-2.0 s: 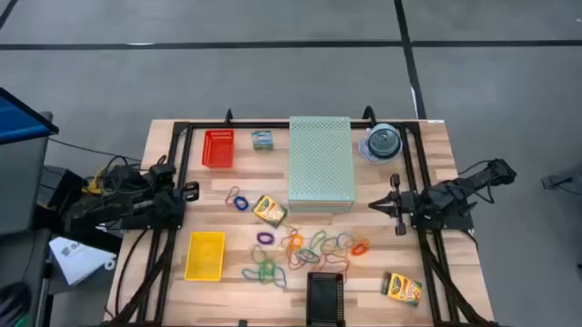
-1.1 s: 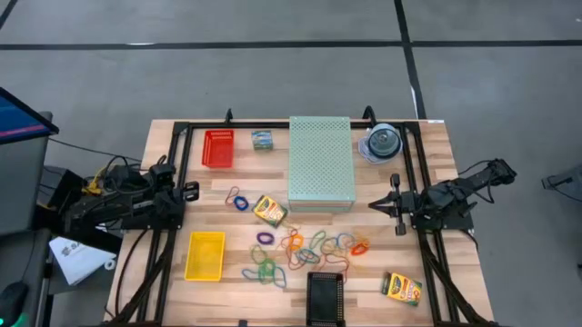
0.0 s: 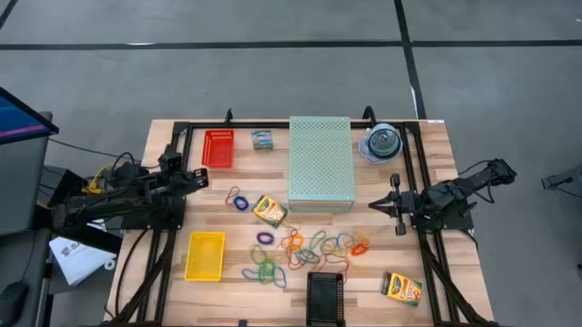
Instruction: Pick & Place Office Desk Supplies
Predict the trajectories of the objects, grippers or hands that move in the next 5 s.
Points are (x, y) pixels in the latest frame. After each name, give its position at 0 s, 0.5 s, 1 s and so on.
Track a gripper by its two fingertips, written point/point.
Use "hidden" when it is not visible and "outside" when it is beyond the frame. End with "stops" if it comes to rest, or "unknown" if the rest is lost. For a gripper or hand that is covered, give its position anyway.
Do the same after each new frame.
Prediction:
robot's left gripper: (204, 187)/(204, 187) (232, 175)/(227, 177) (227, 134)/(221, 139) (221, 123)/(216, 129) (223, 128)/(219, 135) (214, 122)/(214, 129) (216, 124)/(216, 131) (200, 115)/(201, 123) (202, 118)/(210, 124) (223, 198)/(225, 204) (241, 194)/(244, 206)
robot's right gripper: (369, 205)/(369, 204) (369, 205)/(369, 204) (369, 205)/(369, 204) (370, 199)/(370, 198) (388, 170)/(387, 169) (413, 139)/(412, 138) (422, 139)/(421, 139) (382, 125)/(380, 122) (393, 117)/(396, 110) (379, 132)/(382, 125) (379, 129)/(382, 123)

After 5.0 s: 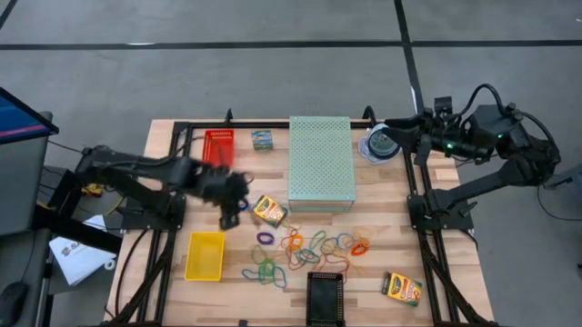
small blue-green box: (262, 140) (262, 140) (262, 140) (262, 140) (262, 140) (262, 140) (263, 141) (263, 140) (264, 132) (236, 124) (216, 133)
robot's left gripper: (241, 194)/(244, 206) (251, 126)/(256, 138) (260, 119)/(260, 130) (263, 125)/(263, 134) (263, 131)/(264, 140) (267, 133)/(268, 141) (269, 135)/(269, 140) (268, 135)/(268, 136) (266, 123)/(266, 123) (238, 113)/(238, 113) (218, 126)/(218, 126)
robot's right gripper: (379, 129)/(382, 123) (380, 128)/(382, 122) (381, 127)/(383, 120) (380, 127)/(383, 121) (380, 129)/(383, 122) (380, 129)/(383, 122) (379, 131)/(383, 124) (379, 131)/(383, 125) (378, 132)/(382, 125) (367, 136)/(372, 129) (368, 136)/(370, 128)

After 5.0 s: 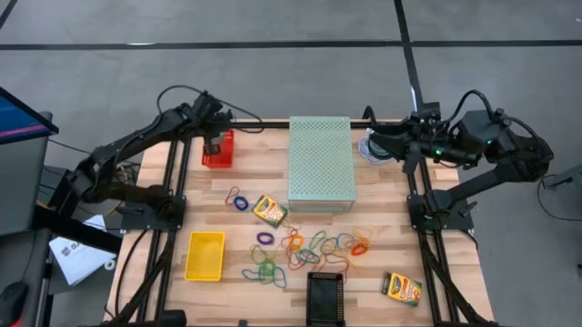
robot's left gripper: (218, 126)/(218, 126) (221, 127)/(221, 127) (223, 129)/(223, 129) (225, 129)/(225, 129) (224, 127)/(225, 131) (222, 118)/(224, 125) (230, 125)/(234, 132) (247, 187)/(248, 194) (259, 205)/(262, 208) (257, 209)/(262, 212) (252, 207)/(261, 213)

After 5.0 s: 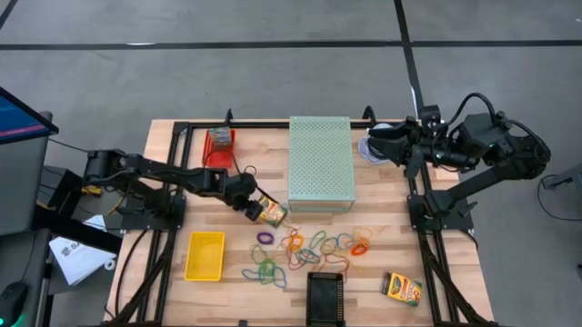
robot's left gripper: (252, 207)/(261, 213) (259, 211)/(267, 217) (259, 208)/(267, 213) (256, 211)/(262, 215) (260, 211)/(266, 215) (263, 211)/(264, 211) (266, 212)/(266, 212) (256, 204)/(256, 204) (252, 209)/(257, 213) stops

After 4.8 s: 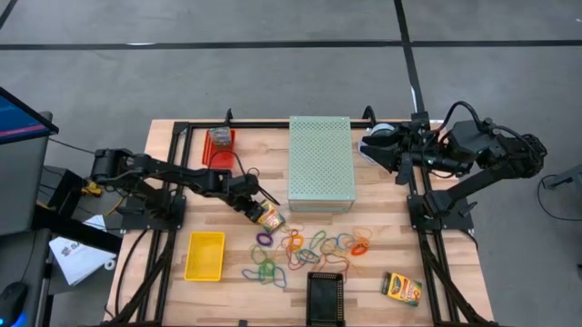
yellow crayon box: (268, 216) (270, 218) (265, 209) (259, 200) (252, 194) (243, 200) (243, 200) (243, 200) (244, 200) (245, 201) (252, 200)
robot's left gripper: (253, 209)/(259, 213) (256, 216)/(256, 216) (259, 211)/(259, 211) (258, 208)/(258, 208) (238, 179)/(238, 179) (231, 185)/(231, 185) (218, 203)/(229, 203) (226, 207)/(236, 206) (231, 205)/(239, 203) (236, 206)/(244, 204) (244, 205)/(246, 205)

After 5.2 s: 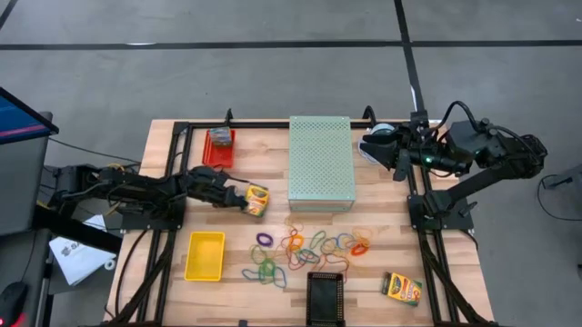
yellow crayon box: (256, 200) (263, 184) (247, 146) (238, 120) (227, 133) (220, 141) (220, 142) (216, 144) (216, 147) stops
robot's left gripper: (247, 204)/(247, 204) (253, 191)/(253, 190) (241, 157)/(241, 157) (234, 132)/(235, 132) (213, 147)/(214, 148) (210, 150)/(212, 151) (211, 149)/(213, 150) (214, 153)/(216, 153) (213, 154)/(217, 154) (215, 155)/(222, 156) (223, 147)/(229, 147)

